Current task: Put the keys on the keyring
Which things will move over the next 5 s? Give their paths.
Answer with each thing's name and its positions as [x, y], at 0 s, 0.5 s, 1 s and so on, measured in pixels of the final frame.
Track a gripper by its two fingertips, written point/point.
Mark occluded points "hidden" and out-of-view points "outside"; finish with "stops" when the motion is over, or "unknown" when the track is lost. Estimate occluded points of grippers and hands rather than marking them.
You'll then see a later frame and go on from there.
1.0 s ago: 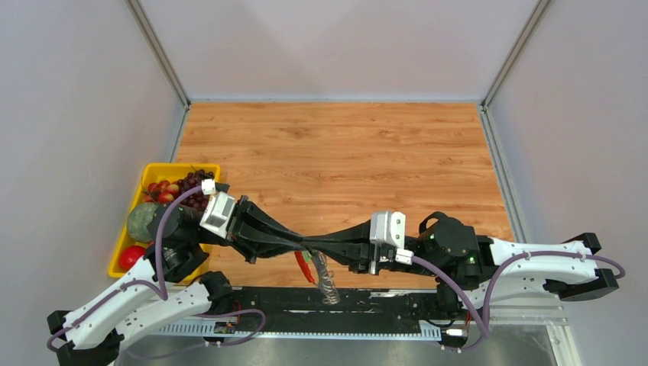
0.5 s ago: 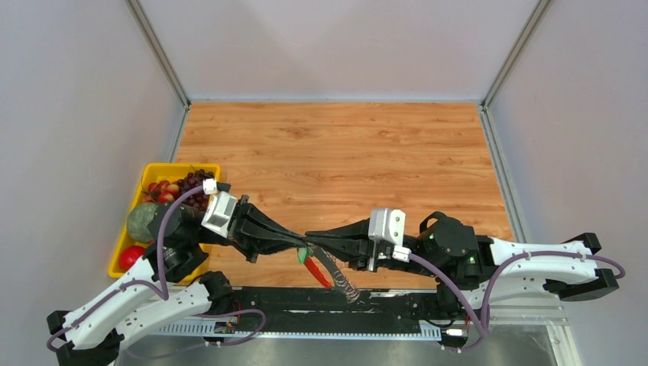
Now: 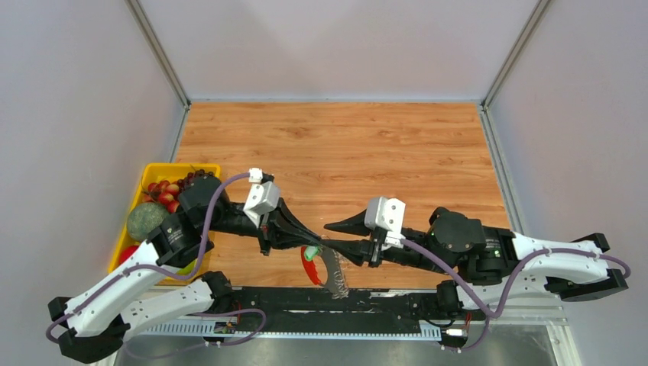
metal keyring with red handle: [325, 269] [317, 282] [308, 294] [303, 300] [303, 300] [302, 300] [307, 290] [323, 264] [336, 246] [327, 244] [307, 258]
key with green tag: [312, 252] [310, 265] [302, 276] [296, 281] [295, 283] [295, 283] [296, 284] hidden [325, 250] hidden [301, 244]
robot's left gripper: [321, 241]/[321, 241] [322, 257]/[322, 257] [311, 269]/[311, 269] [305, 274]/[305, 274] [305, 274]/[305, 274] [305, 274]/[305, 274] [306, 271]/[306, 273] [311, 246]/[309, 257] [310, 223]/[310, 236] [309, 220]/[309, 232] [301, 222]/[300, 235]
robot's right gripper: [321, 239]/[325, 226] [323, 259]/[327, 244] [320, 271]/[323, 256] [305, 275]/[308, 266] [301, 274]/[303, 268] [303, 272]/[304, 269] [305, 270]/[305, 270] [316, 253]/[316, 253] [328, 240]/[328, 240] [320, 231]/[320, 231] [307, 234]/[307, 234]

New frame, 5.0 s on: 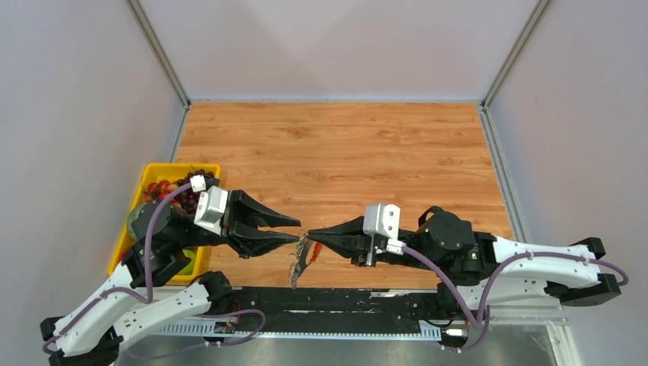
metal keyring with red handle: [306, 260] [312, 244] [313, 245] [310, 247] [313, 255] [309, 251] [316, 234] [330, 214] [327, 224] [331, 234] [336, 227]
key with green tag: [301, 245] [303, 245] [304, 249] [306, 248] [306, 248] [301, 246] hidden hidden hidden hidden [356, 205]
robot's left gripper: [301, 222]/[300, 235] [300, 227]/[300, 236] [300, 236]/[300, 236] [301, 238]/[301, 238] [303, 241]/[303, 241] [303, 231]/[302, 245] [297, 210]/[300, 227] [295, 198]/[306, 217] [289, 192]/[307, 218] stops
robot's right gripper: [308, 234]/[308, 234] [306, 235]/[306, 235] [304, 236]/[304, 236] [304, 237]/[304, 237] [301, 236]/[301, 236] [301, 230]/[301, 230] [311, 205]/[311, 205] [331, 192]/[331, 192] [332, 211]/[332, 211] [341, 209]/[341, 209] [345, 193]/[348, 192]

